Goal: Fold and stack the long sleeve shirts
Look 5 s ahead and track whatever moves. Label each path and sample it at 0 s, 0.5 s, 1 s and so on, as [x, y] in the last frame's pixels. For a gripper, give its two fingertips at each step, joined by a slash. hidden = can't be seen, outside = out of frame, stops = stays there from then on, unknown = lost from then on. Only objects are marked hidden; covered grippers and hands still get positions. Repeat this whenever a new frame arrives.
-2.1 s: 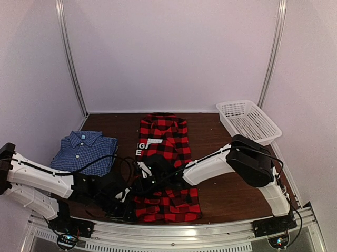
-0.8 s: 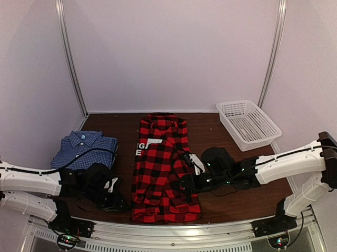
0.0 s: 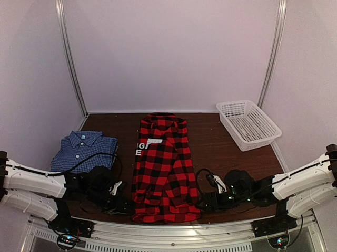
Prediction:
robot's left gripper: [129, 214]/[135, 213] [132, 215]/[134, 214] [130, 213]/[137, 211] [130, 210]/[139, 206] [136, 208]/[140, 207] [136, 208]/[136, 208] [136, 205]/[136, 205] [135, 203]/[136, 203] [129, 204]/[138, 200] [134, 198]/[140, 195] [137, 201]/[137, 201]
robot's right gripper: [195, 206]/[204, 206] [192, 210]/[200, 211] [192, 209]/[200, 210] [190, 206]/[197, 208] [188, 204]/[194, 206] [187, 201]/[190, 203] [187, 201]/[187, 201] [185, 199]/[187, 200] [188, 201]/[194, 203] [185, 200]/[189, 202] [185, 199]/[185, 199]

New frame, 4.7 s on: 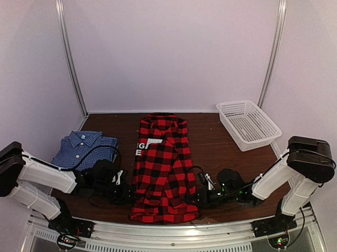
red and black plaid shirt: [164, 171] [163, 168] [163, 149] [164, 144] [168, 155] stops
robot's left gripper: [136, 200]/[139, 198] [138, 194]/[138, 194] [141, 156]/[141, 156] [144, 158]/[144, 157] [149, 172]/[149, 172] [145, 171]/[145, 171] [144, 169]/[149, 165] [137, 163]/[150, 158] [133, 175]/[142, 172] [136, 178]/[143, 176] [135, 179]/[143, 176]
robot's right gripper: [186, 201]/[188, 202] [185, 190]/[185, 190] [182, 151]/[182, 151] [183, 154]/[184, 154] [192, 169]/[192, 169] [190, 162]/[191, 162] [187, 160]/[192, 164] [192, 159]/[202, 165] [196, 167]/[205, 169] [193, 173]/[201, 174] [193, 172]/[201, 172]

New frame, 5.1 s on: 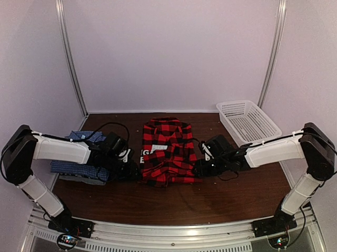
robot's left gripper: [136, 180]/[143, 178] [141, 175]/[142, 175] [150, 157]/[150, 157] [144, 147]/[150, 143] [144, 140]/[152, 134] [139, 158]/[149, 153] [140, 169]/[150, 165] [145, 170]/[148, 169] [156, 147]/[156, 147] [154, 140]/[162, 138] [143, 139]/[148, 138]
robot's right gripper: [192, 171]/[201, 171] [195, 172]/[199, 172] [189, 155]/[190, 155] [188, 141]/[198, 142] [181, 143]/[191, 143] [178, 148]/[188, 147] [178, 144]/[190, 142] [179, 144]/[192, 141] [181, 147]/[194, 145] [178, 148]/[191, 146] [163, 144]/[173, 142]

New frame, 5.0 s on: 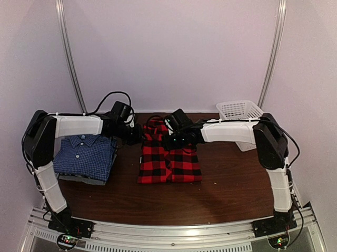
robot's left gripper: [143, 141]/[147, 139] [148, 150]/[150, 149] [144, 150]/[147, 149] [143, 146]/[148, 145] [146, 167]/[152, 166] [142, 176]/[147, 175] [141, 179]/[146, 178] [138, 180]/[143, 179] [139, 183]/[143, 182] stops
robot's right gripper: [163, 144]/[173, 142] [163, 151]/[173, 148] [164, 140]/[175, 137] [169, 151]/[178, 148] [172, 150]/[183, 147] [173, 166]/[182, 163] [175, 178]/[183, 175] [183, 177]/[194, 174] [194, 182]/[202, 180] [200, 178]/[208, 177] [202, 183]/[209, 183]

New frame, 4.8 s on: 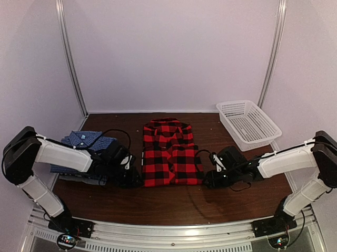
red and black plaid shirt: [171, 154] [171, 154] [171, 154] [172, 160] [174, 170] [173, 161] [172, 152] [172, 150] [178, 163] [182, 174] [182, 174]
robot's left gripper: [139, 185]/[144, 184] [141, 186]/[146, 184] [143, 185]/[145, 185] [144, 188]/[144, 188] [141, 204]/[142, 204] [143, 169]/[143, 169] [149, 130]/[149, 130] [151, 141]/[151, 141] [150, 157]/[150, 157] [148, 153]/[156, 150] [152, 150]/[158, 149]
robot's right gripper: [203, 183]/[211, 182] [198, 181]/[204, 182] [199, 182]/[203, 183] [204, 185]/[204, 185] [210, 197]/[210, 197] [210, 163]/[210, 163] [195, 132]/[195, 132] [196, 142]/[196, 142] [208, 155]/[208, 155] [209, 152]/[212, 153] [198, 149]/[205, 149]

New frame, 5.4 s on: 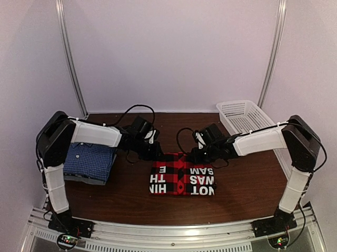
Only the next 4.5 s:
red and black plaid shirt: [182, 174] [182, 174] [182, 174] [182, 174] [182, 174] [182, 174] [177, 172] [166, 170] [156, 167] [143, 157]
robot's left gripper: [161, 158]/[164, 157] [158, 157]/[162, 156] [152, 154]/[159, 152] [145, 170]/[154, 169] [146, 175]/[156, 173] [149, 178]/[157, 176] [157, 178]/[158, 178] [151, 173]/[152, 173] [136, 163]/[137, 163] [137, 138]/[138, 138]
robot's right gripper: [190, 158]/[194, 158] [196, 156]/[201, 156] [202, 151]/[208, 152] [201, 172]/[207, 171] [207, 184]/[212, 184] [209, 181]/[215, 181] [211, 177]/[217, 177] [203, 170]/[209, 170] [179, 170]/[184, 170] [146, 169]/[150, 169]

